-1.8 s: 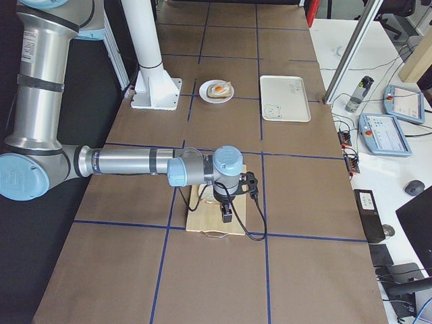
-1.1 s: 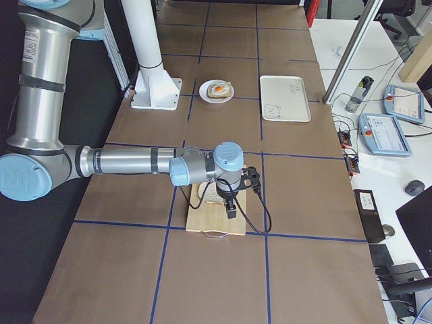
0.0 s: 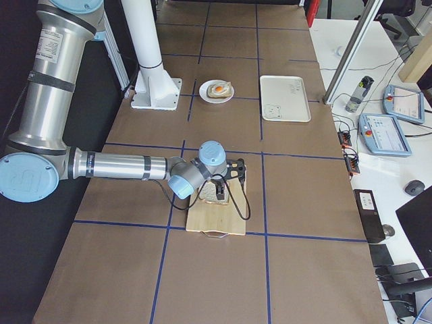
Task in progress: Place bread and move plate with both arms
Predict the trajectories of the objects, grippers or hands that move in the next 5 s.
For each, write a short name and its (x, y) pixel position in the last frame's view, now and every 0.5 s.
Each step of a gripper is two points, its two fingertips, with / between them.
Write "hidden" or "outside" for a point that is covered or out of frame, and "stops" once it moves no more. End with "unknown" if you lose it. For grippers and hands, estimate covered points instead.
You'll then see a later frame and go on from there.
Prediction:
robot's right gripper: (222, 176)/(222, 196) (217, 186)/(217, 203) (213, 188)/(213, 203) (210, 189)/(211, 203) (209, 194)/(209, 202) (209, 197)/(209, 199) (209, 188)/(209, 189) (211, 179)/(211, 179) (221, 158)/(221, 159) (238, 118)/(238, 118) (235, 86)/(235, 87)

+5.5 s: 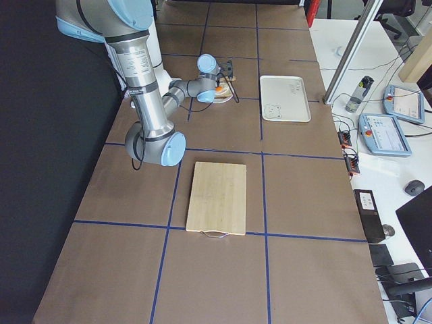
robot's left gripper: outside outside outside outside outside outside/(251, 0) outside/(252, 4) (249, 14)/(248, 17) (241, 32)/(243, 32) (231, 52)/(232, 49) (216, 72)/(217, 68)
robot's right gripper: (219, 79)/(219, 79) (214, 85)/(214, 85) (213, 90)/(213, 90) (215, 90)/(215, 92) (222, 89)/(222, 102) (240, 105)/(242, 119) (247, 144)/(255, 159) (223, 193)/(232, 214) (212, 204)/(219, 227) stops

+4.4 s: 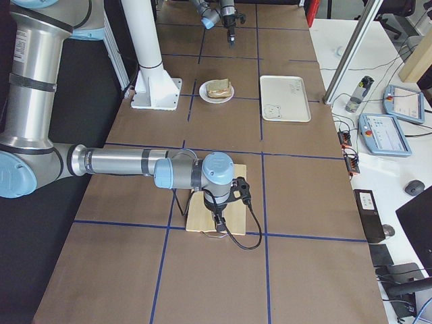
plain bread slice: (219, 86) (219, 86) (218, 84) (217, 79) (215, 74) (215, 73) (215, 71) (218, 67) (238, 62) (258, 58) (269, 59)
white plate with egg toast: (217, 91) (217, 91) (217, 91) (217, 92) (217, 92) (216, 93) (217, 91) (220, 87) (241, 83) (262, 79) (273, 80)
robot's left gripper: (232, 49)/(234, 47) (218, 70)/(219, 66) (215, 81)/(216, 78) (217, 84)/(217, 83) (217, 83)/(217, 83) (216, 83)/(216, 82) (216, 82)/(216, 81) (218, 77)/(219, 77) (235, 68)/(235, 68) (258, 66)/(258, 66) (273, 71)/(274, 71)

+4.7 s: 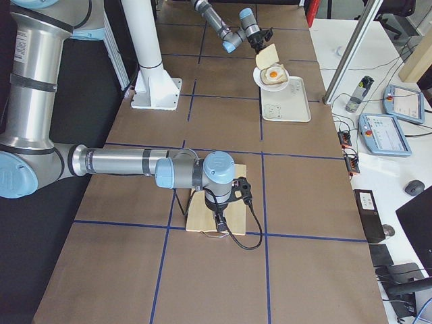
plain bread slice: (267, 57) (271, 61) (275, 66) (278, 71) (280, 78) (282, 85) stops
white plate with egg toast: (271, 77) (275, 82) (279, 87) (282, 91) stops
robot's left gripper: (266, 67)/(266, 67) (276, 74)/(276, 74) (277, 77)/(277, 77) (277, 78)/(278, 78) (276, 76)/(281, 74) (277, 74)/(283, 71) (278, 64)/(284, 63) (277, 40)/(280, 42) (274, 16)/(270, 22) outside/(254, 4) outside

